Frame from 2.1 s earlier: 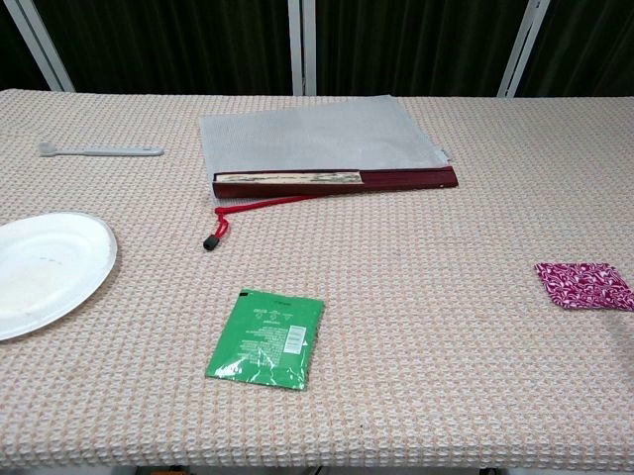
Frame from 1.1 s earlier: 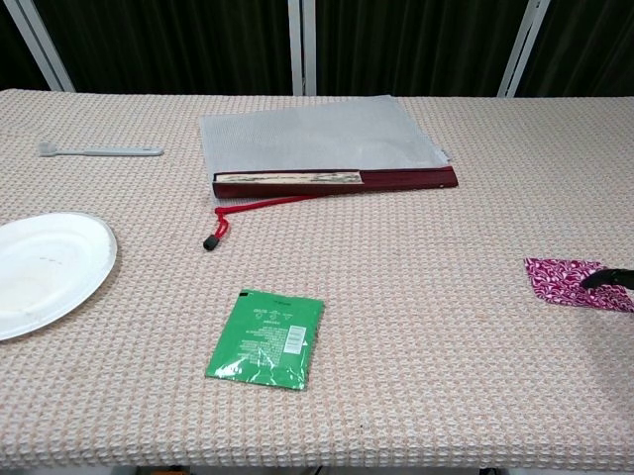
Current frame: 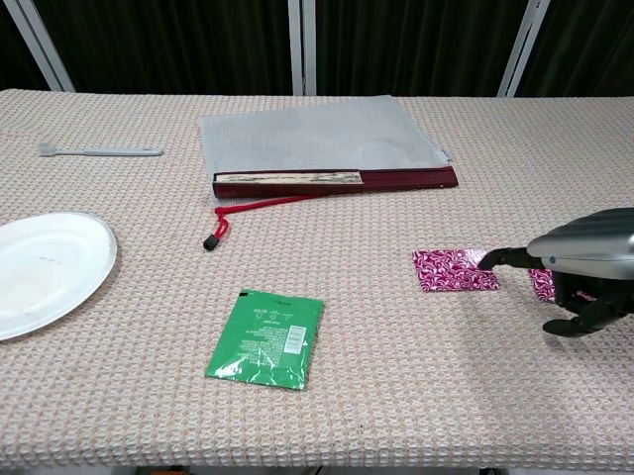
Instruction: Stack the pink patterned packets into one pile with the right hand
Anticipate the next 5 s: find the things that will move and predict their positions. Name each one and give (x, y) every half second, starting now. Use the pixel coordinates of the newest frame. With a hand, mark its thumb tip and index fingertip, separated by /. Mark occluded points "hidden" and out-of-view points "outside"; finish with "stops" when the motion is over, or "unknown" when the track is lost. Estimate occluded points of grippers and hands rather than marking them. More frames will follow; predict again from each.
pink patterned packet: (576, 285) (576, 285) (559, 268) (532, 241) (519, 231) stops
pink patterned packet: hidden (586, 285) (586, 285) (586, 285) (586, 285) (586, 285) (586, 285) (586, 285) (585, 285) (582, 272) (580, 241)
right robot hand: (543, 328)/(478, 266) (619, 347)/(563, 286) (620, 332)/(564, 274) (595, 299)/(538, 247) (592, 271)/(535, 220) (620, 272)/(582, 212) (632, 300)/(612, 234) (620, 317)/(594, 254) (600, 313)/(581, 259) (597, 298)/(584, 253) (598, 265)/(586, 227)

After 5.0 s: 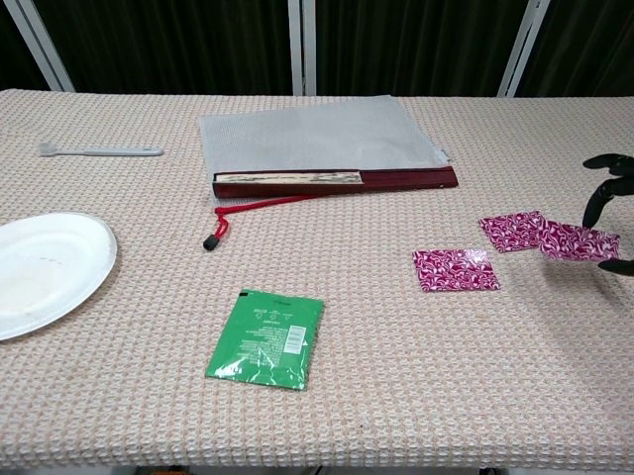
pink patterned packet: (580, 241) (515, 222) (461, 265) (446, 266) (450, 267) stops
right robot hand: (598, 265)/(586, 227) (540, 239)/(519, 200) (477, 283)/(466, 244) (457, 284)/(450, 246) (461, 286)/(452, 245) (479, 279)/(466, 234) (521, 253)/(503, 204) (548, 255)/(524, 202) (529, 256)/(506, 208) (519, 255)/(502, 215) (511, 250)/(499, 210)

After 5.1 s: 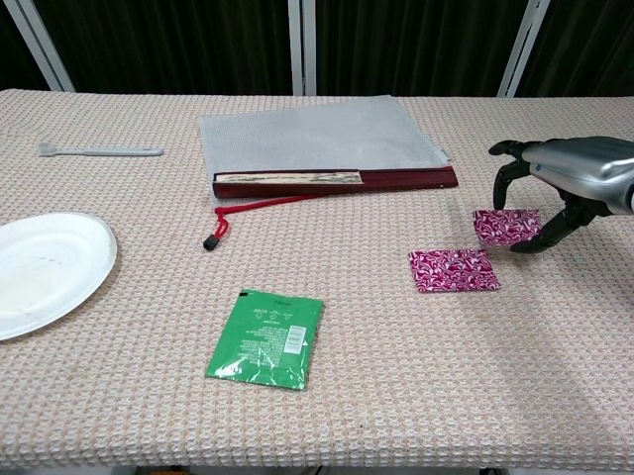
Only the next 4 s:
pink patterned packet: (507, 227) (476, 248) (452, 267) (443, 269) (442, 271) (443, 272) (447, 273) stops
right robot hand: (509, 248)/(498, 209) (478, 270)/(468, 229) (450, 288)/(444, 247) (438, 289)/(430, 244) (446, 293)/(429, 235) (448, 296)/(435, 245) (451, 295)/(439, 247) (480, 289)/(454, 213) (514, 280)/(475, 174)

